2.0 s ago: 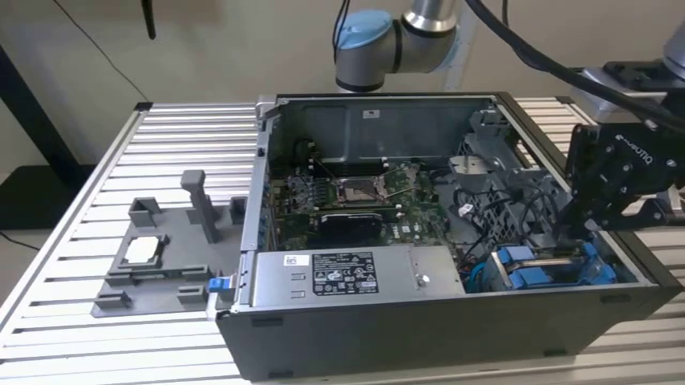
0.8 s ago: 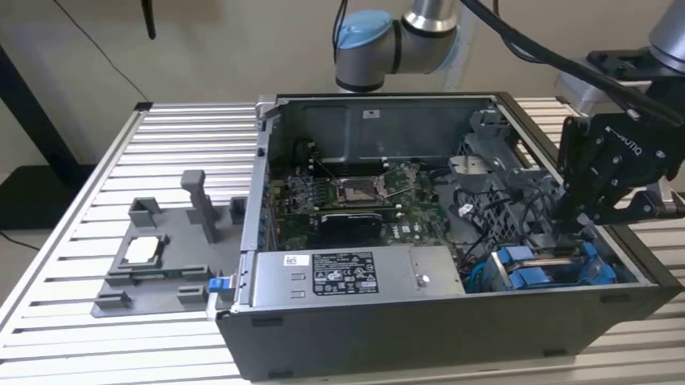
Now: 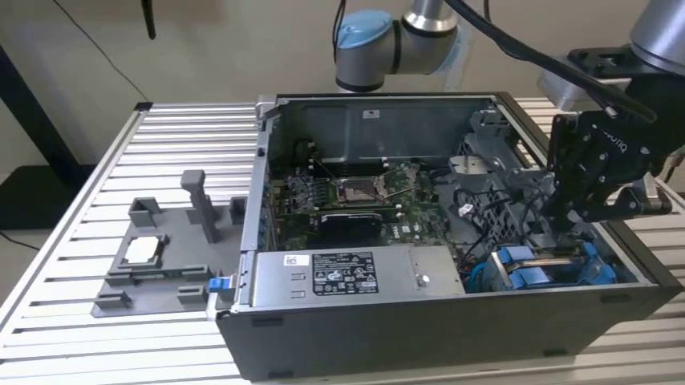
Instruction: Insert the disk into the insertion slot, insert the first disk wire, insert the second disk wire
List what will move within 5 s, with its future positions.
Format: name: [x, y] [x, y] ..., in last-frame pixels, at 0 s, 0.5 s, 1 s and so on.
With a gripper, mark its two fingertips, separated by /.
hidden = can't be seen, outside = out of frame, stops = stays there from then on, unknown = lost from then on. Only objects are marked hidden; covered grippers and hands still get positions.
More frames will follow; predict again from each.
gripper: [549, 215]/[558, 227] [542, 211]/[549, 224] [538, 208]/[545, 220] [536, 205]/[544, 217] [534, 202]/[541, 214] [529, 198]/[536, 210] [524, 195]/[531, 206] [520, 191]/[527, 202] [516, 187]/[523, 197] [514, 186]/[521, 196] [511, 183]/[518, 192]

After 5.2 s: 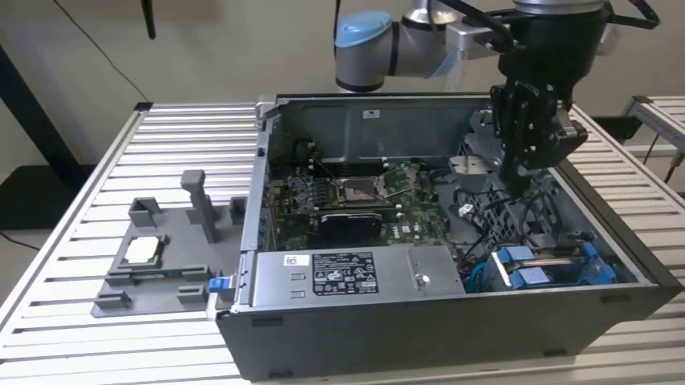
gripper: [508, 181]/[516, 189] [508, 184]/[516, 193] [508, 188]/[516, 196] [507, 191]/[515, 199] stops

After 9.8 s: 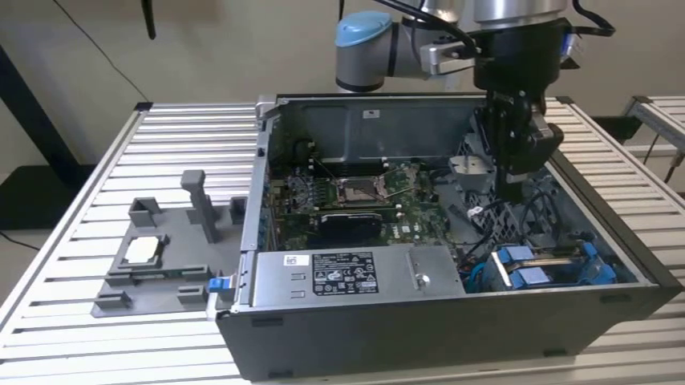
black disk cable with white connector: [502, 203] [503, 205] [503, 207] [504, 209] [506, 209] [508, 210] [510, 211] [514, 213] [519, 215] stops
gripper: [505, 197]/[507, 199] [506, 200]/[509, 202] [510, 208]/[512, 211] [507, 211]/[510, 213] [504, 208]/[506, 211] [507, 212]/[510, 215] [515, 218]/[518, 221] [524, 224]/[527, 227] [535, 230]/[537, 233] stops

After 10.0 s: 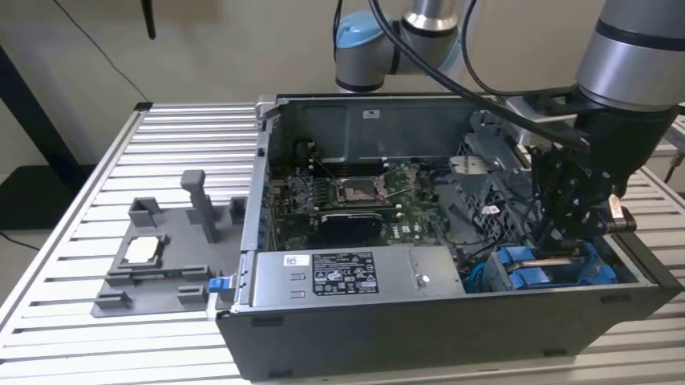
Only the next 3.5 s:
gripper: [542, 243]/[545, 246] [542, 243]/[545, 247] [542, 244]/[545, 248] [541, 246]/[544, 249] [541, 246]/[544, 249] [539, 243]/[546, 252] [545, 236]/[551, 246] [551, 227]/[558, 237]

